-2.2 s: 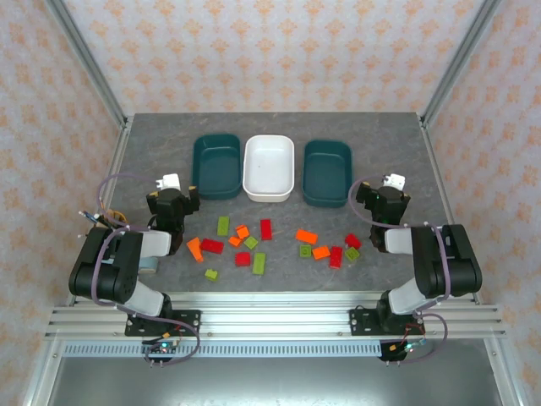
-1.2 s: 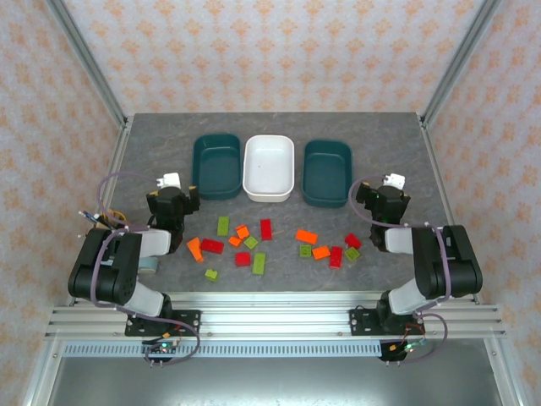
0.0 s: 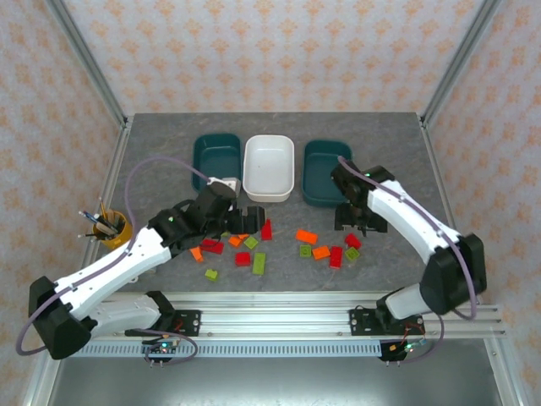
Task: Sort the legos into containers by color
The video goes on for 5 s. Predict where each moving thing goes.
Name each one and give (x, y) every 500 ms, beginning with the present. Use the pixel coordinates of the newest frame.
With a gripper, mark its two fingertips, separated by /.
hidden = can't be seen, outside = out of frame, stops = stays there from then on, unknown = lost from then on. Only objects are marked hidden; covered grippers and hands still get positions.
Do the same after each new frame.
small red brick: (353, 241) (353, 241) (354, 240) (350, 217) (346, 194) (337, 185) (328, 180) (324, 178) stops
orange wedge brick: (194, 249) (194, 249) (194, 249) (194, 249) (194, 249) (194, 249) (194, 249) (194, 249) (194, 249) (195, 236) (195, 223)
robot's left gripper: (229, 213)/(260, 214) (233, 218)/(262, 219) (234, 219)/(263, 220) (241, 222)/(269, 223) (247, 210)/(275, 207) (249, 171)/(275, 161) (240, 181)/(268, 170) (179, 243)/(205, 228) (181, 257)/(202, 245) (188, 256)/(200, 250) (188, 254)/(195, 251)
robot's right gripper: (347, 228)/(376, 229) (342, 243)/(366, 240) (351, 240)/(369, 241) (352, 242)/(362, 245) (347, 200)/(353, 202) (323, 182)/(328, 183) (318, 174)/(331, 178) (261, 189)/(277, 187) (244, 227)/(258, 223) stops

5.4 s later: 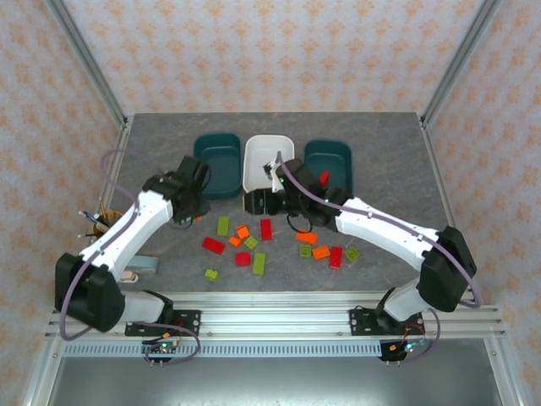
orange wedge brick: (195, 213) (207, 190) (218, 167) hidden (218, 167) (218, 167) (218, 167) (218, 167) hidden hidden hidden
long red brick: (336, 257) (336, 257) (336, 257) (336, 257) (336, 257) hidden hidden hidden (329, 183) stops
robot's left gripper: (190, 214)/(197, 211) (214, 167)/(221, 166) (213, 173)/(226, 171) (202, 145)/(225, 137) (230, 234)/(256, 232) (226, 240)/(251, 239) (228, 237)/(253, 236) (236, 222)/(261, 218) (249, 184)/(275, 177) (249, 185)/(274, 177) (226, 206)/(251, 198)
robot's right gripper: (246, 202)/(262, 200) (267, 158)/(293, 167) (275, 167)/(303, 177) (295, 176)/(321, 183) (328, 251)/(352, 257) (326, 261)/(344, 267) (329, 261)/(340, 263) (330, 219)/(339, 221) (330, 186)/(337, 188) (323, 181)/(338, 185) (301, 172)/(319, 175)

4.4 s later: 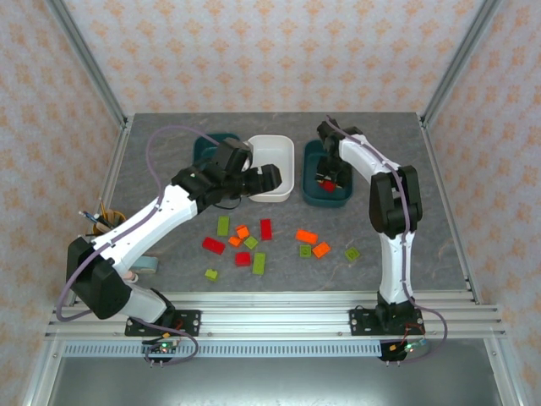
small orange brick: (243, 231) (243, 231) (243, 231) (243, 231) (242, 226) (235, 203) (224, 195) (214, 187) (208, 182) stops
square green brick: (352, 253) (352, 253) (352, 253) (352, 253) (352, 253) (352, 253) (352, 253) (352, 253) (352, 253) (351, 253) (344, 245)
robot's left gripper: (250, 185)/(276, 178) (231, 197)/(257, 188) (227, 227)/(247, 220) (233, 231)/(248, 225) (239, 233)/(248, 230) (224, 190)/(233, 187) (207, 180)/(216, 179) (203, 180)/(219, 179) (221, 166)/(245, 162) (260, 220)/(283, 221) (264, 216)/(287, 217)
robot's right gripper: (324, 181)/(337, 185) (314, 164)/(331, 168) (282, 228)/(303, 229) (281, 224)/(301, 225) (281, 223)/(301, 224) (278, 201)/(296, 205) (261, 179)/(280, 184) (272, 181)/(293, 188) (336, 202)/(356, 217) (346, 244)/(361, 261) (347, 249)/(354, 257)

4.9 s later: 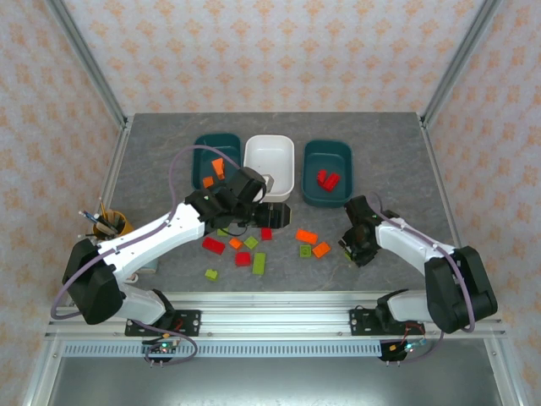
square green brick: (351, 254) (314, 208) hidden (268, 176) stops
small green brick: (211, 274) (211, 274) (211, 274) (211, 274) (211, 274) (211, 274) (211, 274) (211, 274) (211, 274) (210, 277) (221, 245)
robot's left gripper: (264, 216)/(287, 217) (250, 196)/(273, 192) (211, 177)/(232, 164) (209, 187)/(230, 174) (200, 199)/(222, 186) (190, 220)/(213, 208) (182, 257)/(204, 246) (194, 281)/(210, 268) (203, 281)/(212, 268) (205, 280)/(210, 274) (217, 245)/(222, 240)
robot's right gripper: (347, 249)/(355, 259) (312, 205)/(320, 209) (260, 175)/(268, 176) (259, 175)/(275, 178) (262, 151)/(279, 153) (289, 188)/(307, 190) (270, 222)/(287, 217) (260, 232)/(277, 225) (261, 236)/(278, 229) (262, 235)/(279, 228) (270, 222)/(288, 217)

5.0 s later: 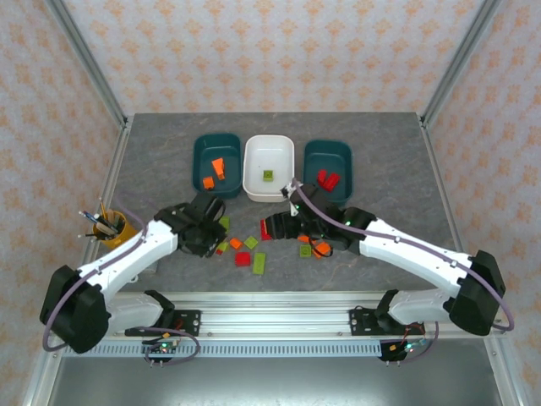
small green brick: (221, 245) (262, 173) (265, 182) (266, 188) hidden (266, 188) hidden (266, 188) stops
long red brick: (265, 229) (265, 229) (265, 229) (265, 229) (265, 229) (265, 229) (265, 229) (272, 222) (302, 187) (313, 184) (310, 187)
robot's left gripper: (216, 247)/(221, 241) (255, 170)/(261, 167) (259, 185)/(265, 183) (254, 177)/(269, 172) (185, 208)/(207, 195) (158, 252)/(178, 237) (189, 246)/(208, 233) (195, 242)/(213, 229) (220, 219)/(241, 209) (246, 183)/(266, 173) (244, 185)/(265, 175)
robot's right gripper: (270, 223)/(288, 218) (298, 170)/(317, 176) (301, 170)/(320, 177) (299, 177)/(319, 182) (237, 222)/(257, 215) (222, 237)/(239, 228) (257, 224)/(279, 222) (262, 230)/(273, 229) (292, 182)/(301, 183) (310, 185)/(318, 186) (307, 186)/(321, 189)

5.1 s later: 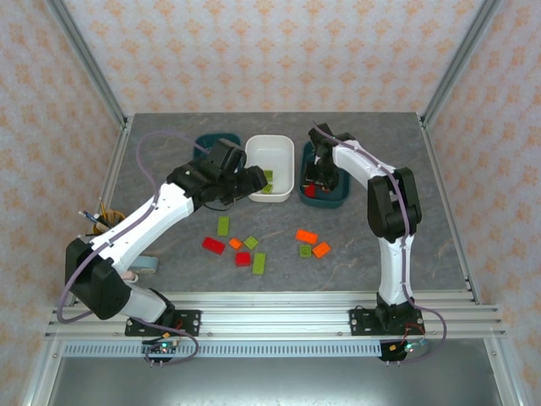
small orange brick: (236, 243) (236, 243) (236, 243) (238, 243) (235, 231) (228, 200) (224, 184) (224, 186) stops
robot's left gripper: (241, 191)/(262, 181) (223, 235)/(238, 226) (228, 245)/(242, 235) (233, 246)/(241, 240) (231, 237)/(238, 233) (217, 172)/(223, 168) (220, 186)/(227, 183) (216, 188)/(230, 184) (190, 183)/(212, 174) (218, 237)/(240, 235) (222, 234)/(244, 231)
robot's right gripper: (307, 185)/(321, 188) (294, 185)/(311, 184) (290, 217)/(307, 216) (284, 217)/(300, 216) (284, 215)/(300, 215) (270, 183)/(288, 186) (262, 178)/(280, 183) (264, 181)/(283, 186) (252, 213)/(270, 212) (293, 248)/(312, 249) (297, 248)/(312, 249)

